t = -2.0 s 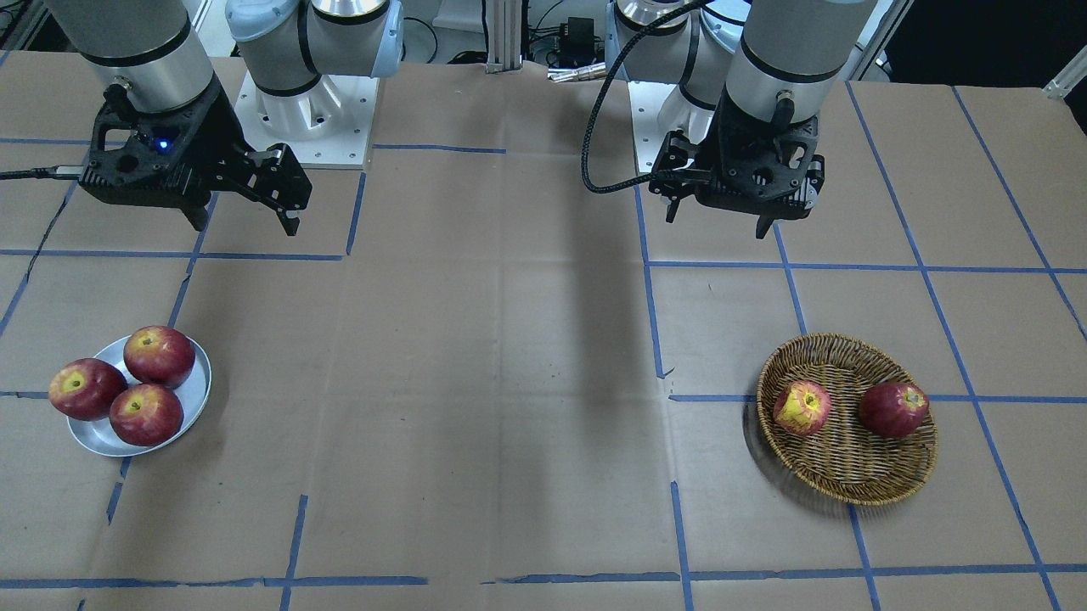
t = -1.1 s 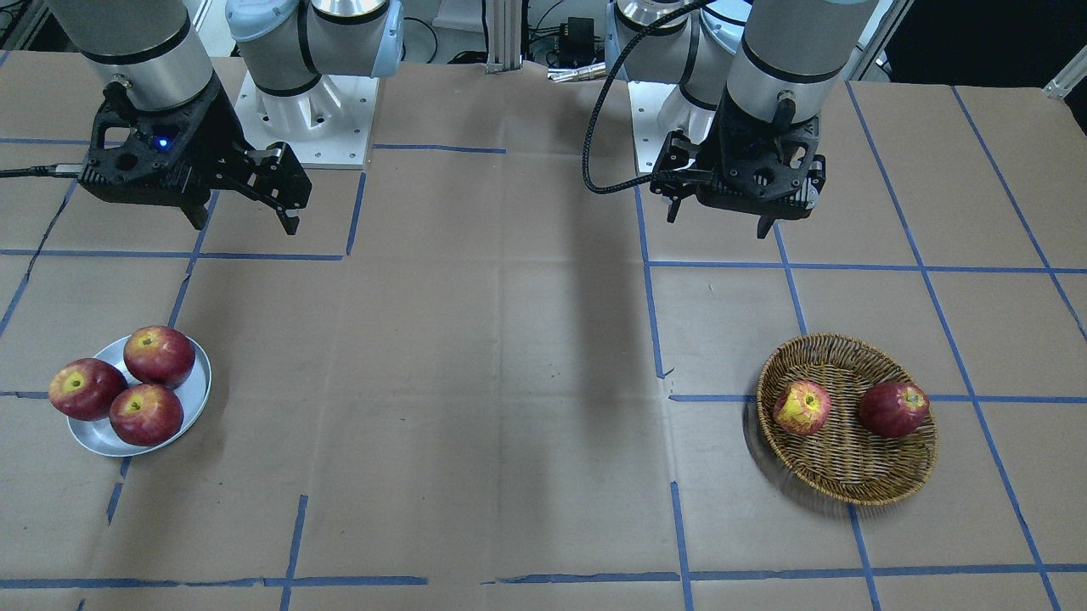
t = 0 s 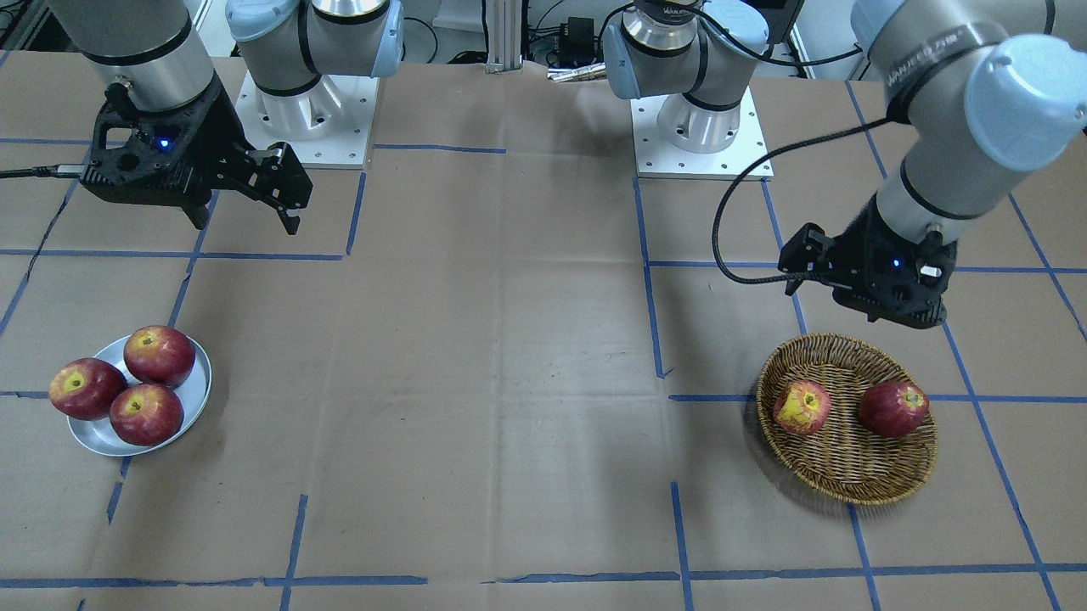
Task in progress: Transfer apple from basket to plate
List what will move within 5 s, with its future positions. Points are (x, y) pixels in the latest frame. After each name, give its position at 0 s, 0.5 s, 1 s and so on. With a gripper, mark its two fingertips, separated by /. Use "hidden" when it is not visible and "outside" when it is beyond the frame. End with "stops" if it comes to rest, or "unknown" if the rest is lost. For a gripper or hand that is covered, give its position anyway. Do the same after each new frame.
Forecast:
yellow-red apple: (802, 407) (802, 407) (802, 407) (783, 404) (758, 400) (714, 393) (613, 377) (551, 387) (504, 399) stops
robot's left gripper: (866, 311)/(791, 288) (885, 395)/(819, 368) (851, 414)/(792, 385) (832, 419)/(779, 392) (817, 411)/(783, 395) (729, 392)/(690, 379) (591, 377)/(552, 368) (529, 395)/(493, 390) (524, 398)/(488, 393) (552, 383)/(487, 375) (685, 309)/(610, 302)

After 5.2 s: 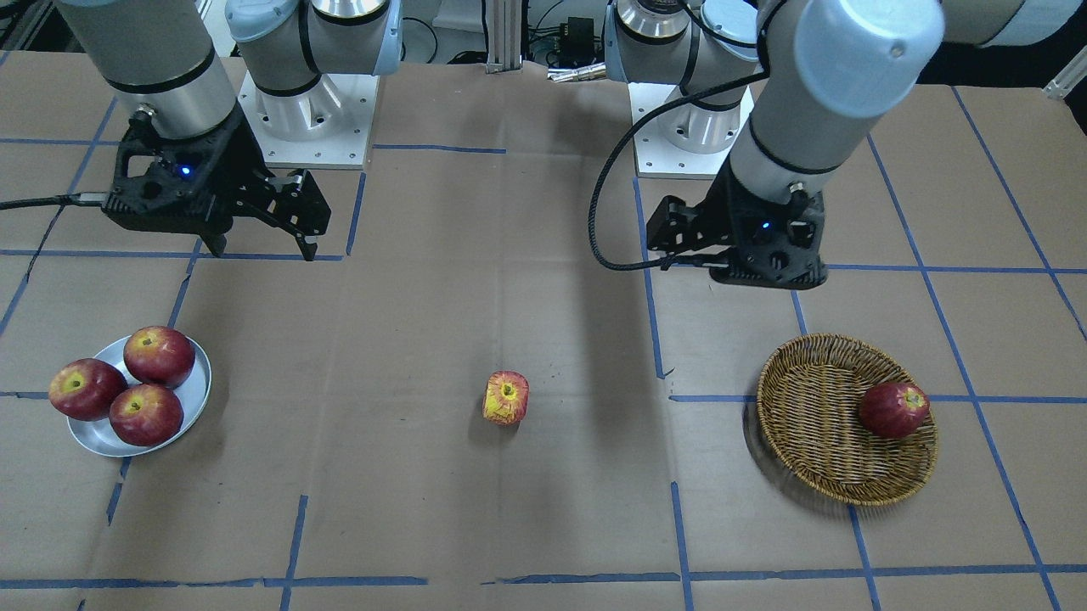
yellow-red apple: (504, 399) (504, 399) (504, 399) (504, 399) (504, 399) (451, 385) (367, 367) (170, 345) (98, 356) (92, 365) (99, 366)
robot's left gripper: (737, 276)/(659, 269) (800, 205)/(719, 198) (803, 192)/(721, 186) (806, 192)/(724, 186) (804, 196)/(723, 190) (802, 196)/(721, 191) (802, 196)/(721, 191) (801, 197)/(721, 192) (798, 203)/(719, 198) stops
robot's right gripper: (307, 250)/(224, 246) (414, 301)/(336, 296) (513, 368)/(446, 360) (529, 400)/(467, 393) (529, 402)/(470, 395) (513, 403)/(478, 399) (393, 368)/(351, 363) (197, 345)/(150, 344) (115, 360)/(71, 363) (129, 368)/(88, 372) (133, 370)/(74, 375)

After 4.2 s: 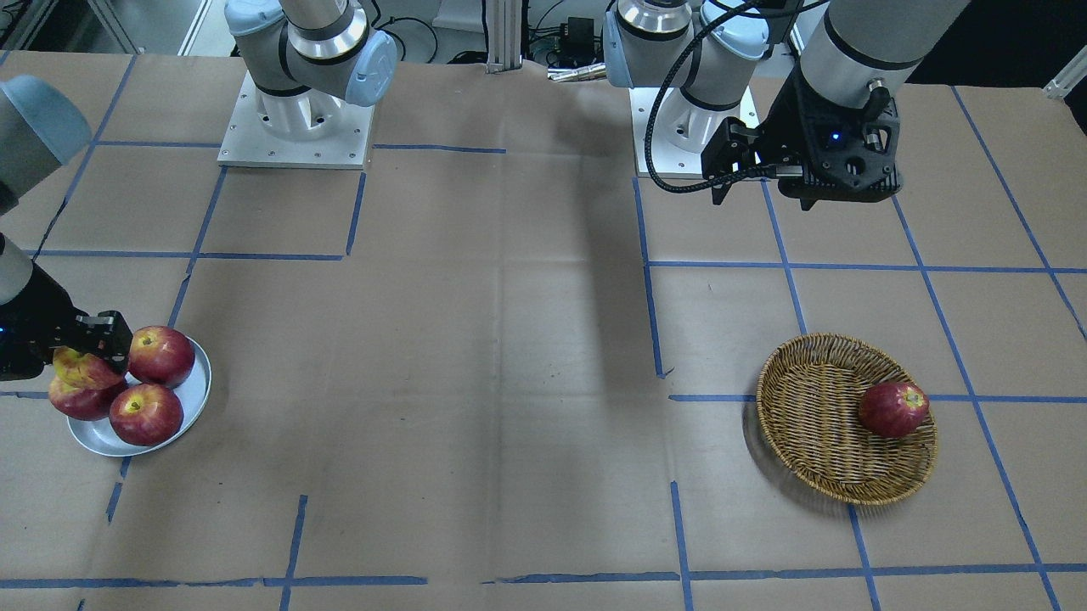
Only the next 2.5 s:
robot's right gripper: (122, 366)/(80, 370) (130, 369)/(89, 372) (123, 369)/(48, 375) (119, 321)/(33, 326) (236, 236)/(152, 232) (282, 205)/(197, 198)

